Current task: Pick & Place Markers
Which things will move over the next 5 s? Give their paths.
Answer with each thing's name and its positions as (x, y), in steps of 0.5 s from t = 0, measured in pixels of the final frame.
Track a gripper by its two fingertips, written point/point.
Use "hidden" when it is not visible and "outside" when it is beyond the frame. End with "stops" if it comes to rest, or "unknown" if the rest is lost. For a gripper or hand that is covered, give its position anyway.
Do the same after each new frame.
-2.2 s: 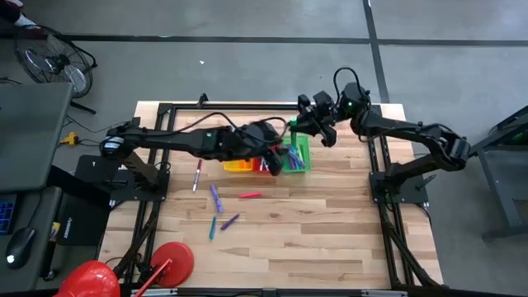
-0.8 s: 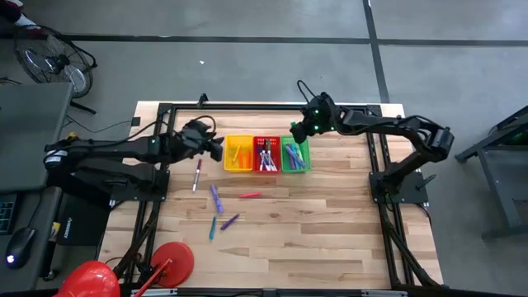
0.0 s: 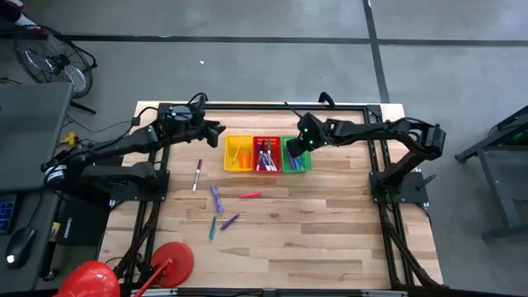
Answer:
robot's left gripper: (221, 122)/(226, 126) (222, 125)/(227, 129) (222, 125)/(227, 129) (221, 132)/(226, 135) (220, 150)/(226, 151) (218, 177)/(223, 176) (209, 187)/(215, 187) (212, 200)/(225, 199) (209, 203)/(224, 200) (211, 207)/(225, 204) (216, 207)/(224, 205)
robot's right gripper: (293, 146)/(295, 145) (292, 146)/(296, 145) (293, 139)/(297, 137) (305, 117)/(309, 115) (317, 117)/(319, 113) (316, 125)/(318, 120) (316, 133)/(316, 128) (315, 141)/(315, 136) (315, 147)/(315, 142) stops

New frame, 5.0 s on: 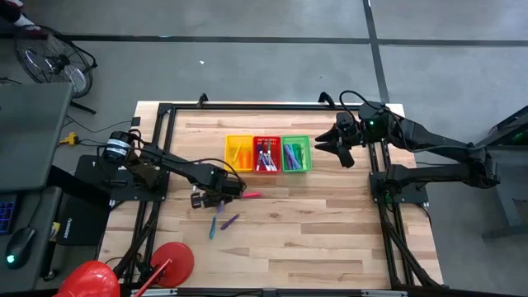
light purple marker: (218, 199) (220, 199) (224, 201) (225, 205) (244, 192) (279, 165) (295, 145) (298, 141) stops
robot's left gripper: (216, 207)/(224, 205) (218, 207)/(221, 207) (217, 208)/(220, 208) (220, 209)/(223, 210) (236, 200)/(239, 202) (274, 170)/(276, 173) (297, 146)/(299, 149) stops
robot's right gripper: (315, 147)/(315, 141) (316, 147)/(316, 142) (316, 147)/(317, 142) (317, 148)/(317, 142) (321, 154)/(321, 149) (318, 153)/(317, 147) (315, 145)/(313, 138) (303, 144)/(299, 131) (293, 145)/(288, 133) (291, 144)/(288, 137) (291, 141)/(290, 139)

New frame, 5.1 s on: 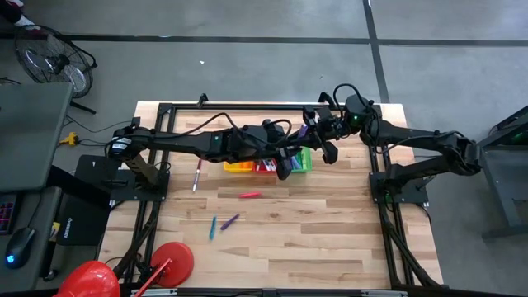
light purple marker: (299, 139) (300, 136) (302, 128) (298, 123) (294, 130) (291, 141) (290, 152) (291, 154) stops
robot's left gripper: (299, 143)/(302, 149) (290, 138)/(297, 149) (255, 120)/(264, 130) (232, 109)/(242, 118) (246, 113)/(253, 123) (254, 105)/(259, 115) (252, 99)/(257, 109) (252, 99)/(257, 109) (251, 98)/(256, 108) (251, 99)/(256, 109) (249, 102)/(254, 112)
robot's right gripper: (291, 141)/(290, 139) (290, 139)/(290, 137) (292, 128)/(291, 127) (289, 118)/(290, 117) (282, 127)/(283, 127) (294, 129)/(296, 129) (292, 147)/(294, 146) (295, 147)/(297, 147) (293, 149)/(297, 147) (293, 149)/(297, 147) (297, 136)/(300, 134)

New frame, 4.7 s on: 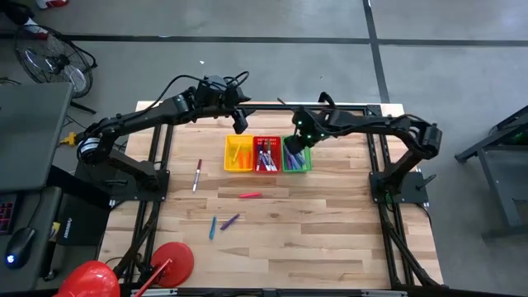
robot's left gripper: (251, 99)/(256, 109) (249, 105)/(254, 115) (251, 130)/(254, 140) (248, 159)/(251, 169) (250, 174)/(253, 184) (246, 182)/(248, 193) (247, 187)/(248, 198) (248, 191)/(249, 201) (246, 194)/(247, 202) stops
robot's right gripper: (293, 146)/(297, 144) (299, 132)/(302, 129) (306, 128)/(308, 125) (318, 133)/(320, 130) (323, 136)/(325, 132) (322, 140)/(324, 136) (322, 140)/(324, 136) (322, 140)/(324, 136) (322, 140)/(324, 136) (322, 140)/(324, 136) (328, 145)/(330, 141)

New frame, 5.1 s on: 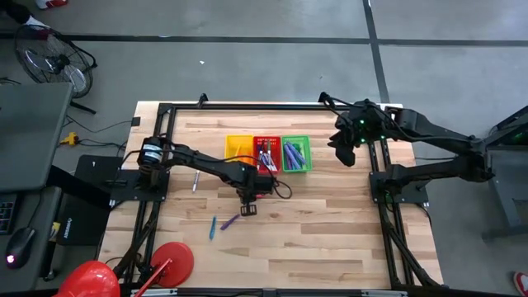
pink marker: (253, 196) (257, 194) (263, 190) (281, 178) (298, 149) (309, 125) (291, 125) (255, 130) (238, 137) (236, 145) (238, 149)
robot's left gripper: (249, 197)/(249, 199) (252, 194)/(252, 196) (259, 188)/(259, 190) (282, 180)/(282, 182) (300, 148)/(300, 149) (311, 125)/(312, 126) (295, 124)/(295, 125) (251, 124)/(252, 125) (233, 144)/(235, 144) (232, 146)/(234, 146) (237, 150)/(239, 150)
robot's right gripper: (328, 145)/(330, 141) (334, 142)/(336, 138) (336, 142)/(337, 138) (336, 142)/(337, 137) (336, 142)/(337, 137) (338, 138)/(340, 134) (339, 135)/(341, 131) stops

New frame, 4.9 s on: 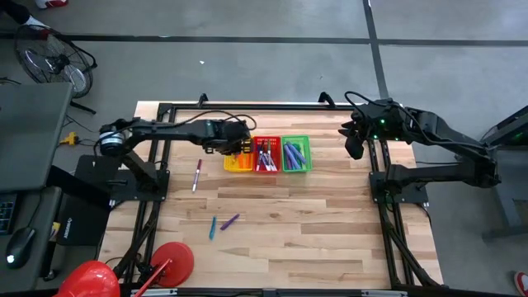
robot's left gripper: (237, 148)/(239, 148) (238, 156)/(240, 156) (238, 156)/(240, 156) (237, 156)/(241, 156) (237, 155)/(242, 156) (226, 150)/(231, 151) (205, 156)/(211, 157) (197, 168)/(211, 171) (193, 172)/(207, 174) (191, 180)/(205, 182) (193, 182)/(201, 183)

